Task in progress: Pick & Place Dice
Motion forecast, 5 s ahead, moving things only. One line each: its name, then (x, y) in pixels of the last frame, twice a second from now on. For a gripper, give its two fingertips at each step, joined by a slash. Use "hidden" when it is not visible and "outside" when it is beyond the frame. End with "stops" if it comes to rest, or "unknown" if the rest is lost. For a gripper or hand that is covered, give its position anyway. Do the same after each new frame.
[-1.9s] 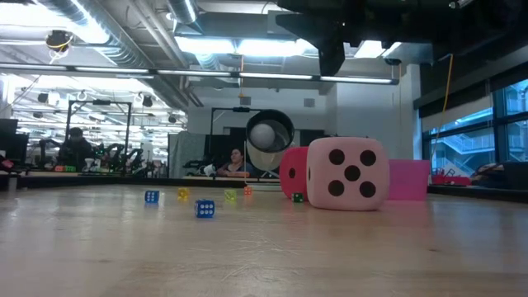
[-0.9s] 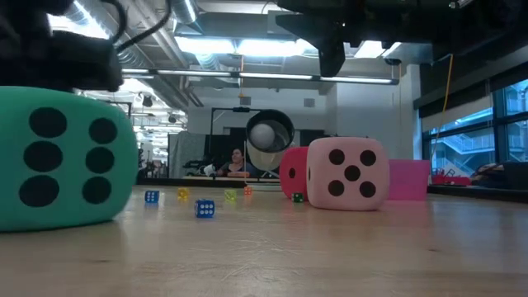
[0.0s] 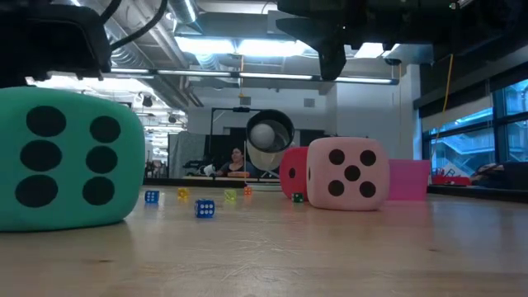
large green die: (63, 158) (151, 163) (170, 165) (170, 165) (219, 167) (266, 170) (274, 171) stops
small blue die: (205, 209) (223, 210) (238, 210) (238, 210) (252, 211) (262, 211) stops
robot's left gripper: outside (115, 149)/(102, 137) (56, 128)/(35, 104) (93, 103)/(72, 76) (145, 148)/(125, 130) (233, 151)/(228, 147) (210, 137)/(204, 132) (167, 85)/(162, 81) (145, 89)/(139, 85) (140, 86)/(132, 80) (140, 83)/(132, 77)
robot's right gripper: (278, 7)/(276, 23) (278, 7)/(276, 24) (278, 14)/(277, 30) (279, 17)/(277, 32) (279, 17)/(277, 33) (280, 31)/(278, 42) (272, 42)/(269, 49) (244, 9)/(245, 28) (240, 80)/(247, 77) (264, 132)/(269, 119) (272, 159)/(275, 138)

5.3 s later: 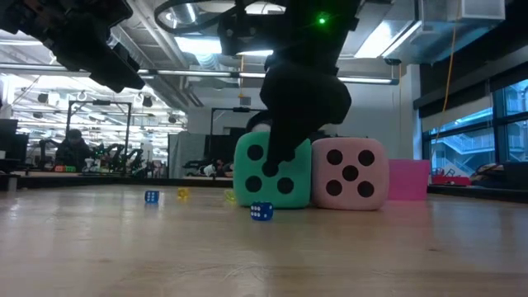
large green die: (272, 169) (272, 168) (272, 167) (272, 163) (272, 155) (273, 147) (281, 131) (300, 105) (320, 78) (333, 81) (341, 103)
robot's left gripper: (140, 83)/(132, 77) (139, 84)/(131, 78) (139, 84)/(131, 78) (139, 84)/(131, 78) (139, 84)/(131, 78) (139, 84)/(131, 78) (139, 84)/(131, 78) (139, 84)/(131, 78) (140, 83)/(132, 78) (140, 84)/(132, 79) (149, 84)/(143, 80)
robot's right gripper: (273, 166)/(276, 142) (276, 182)/(279, 153) (277, 179)/(279, 156) (277, 175)/(278, 160) (274, 161)/(275, 147) (277, 152)/(277, 140) (278, 99)/(280, 92) (315, 59)/(316, 51) (319, 69)/(320, 62) (337, 25)/(341, 22) (354, 80)/(356, 76)

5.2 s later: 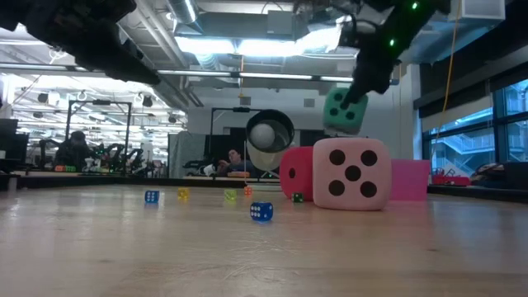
large green die: (345, 111) (336, 135) (334, 148) hidden hidden hidden hidden hidden hidden hidden hidden
robot's left gripper: (158, 79)/(153, 76) (173, 85)/(171, 83) (177, 90)/(176, 88) stops
robot's right gripper: (347, 101)/(349, 96) (338, 130)/(337, 124) (335, 140)/(334, 135) (334, 155)/(332, 149) (331, 158)/(329, 152) (331, 158)/(329, 152) (332, 161)/(328, 150) (333, 147)/(330, 135) (335, 103)/(338, 94) (360, 130)/(358, 121) (367, 148)/(367, 148)

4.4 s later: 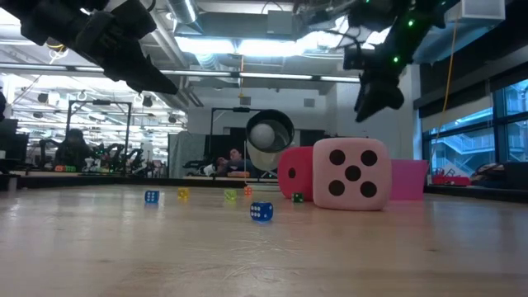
robot's left gripper: (176, 91)/(174, 88) (176, 90)/(174, 88) (176, 90)/(174, 88) (176, 90)/(174, 88) (176, 91)/(174, 89) (175, 92)/(174, 88) (152, 107)/(147, 100) (158, 108)/(152, 103) (166, 121)/(163, 117) (172, 169)/(171, 169) (181, 175)/(178, 176)
robot's right gripper: (357, 122)/(356, 112) (368, 146)/(368, 146) (369, 157)/(369, 157) (367, 164)/(367, 164) (367, 143)/(366, 142) (335, 79)/(335, 84) (290, 13)/(282, 39) outside (408, 14)/(390, 38) (388, 55)/(377, 72) (380, 60)/(373, 75)

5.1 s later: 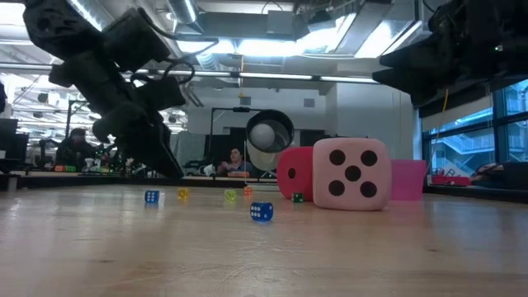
robot's left gripper: (181, 175)/(179, 176) (183, 175)/(181, 176) (190, 171)/(186, 170) (189, 173)/(184, 176) (190, 184)/(183, 187) (190, 194)/(184, 197) (186, 197)/(179, 201) (183, 199)/(177, 203) (180, 201)/(177, 203) (187, 188)/(185, 188) (210, 86)/(210, 86)
robot's right gripper: (379, 61)/(372, 76) (375, 66)/(370, 80) (373, 68)/(369, 81) (373, 68)/(369, 81) (373, 68)/(369, 81) (373, 68)/(369, 81) (373, 68)/(369, 81) (373, 68)/(369, 81) (373, 68)/(369, 81) (373, 68)/(369, 81) (367, 41)/(363, 58)

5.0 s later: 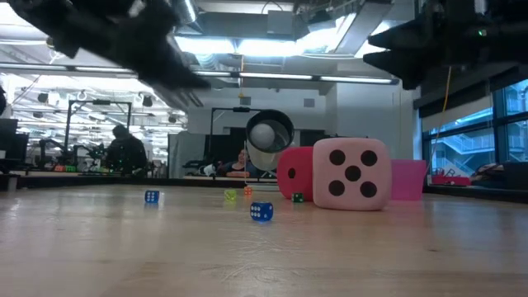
robot's left gripper: (210, 86)/(210, 86) (208, 33)/(208, 33) (215, 34)/(215, 35) (245, 56)/(245, 58) (246, 57)/(246, 59) (246, 57)/(246, 59) (247, 57)/(246, 58) (245, 58)/(245, 60) (247, 57)/(247, 59) stops
robot's right gripper: (367, 41)/(363, 58) (321, 26)/(320, 44) (278, 55)/(276, 80) (247, 38)/(240, 66) (247, 36)/(239, 64) (245, 42)/(240, 62) (243, 49)/(241, 59) (243, 53)/(242, 58) (244, 46)/(240, 63) (243, 47)/(239, 66) (242, 53)/(240, 61)

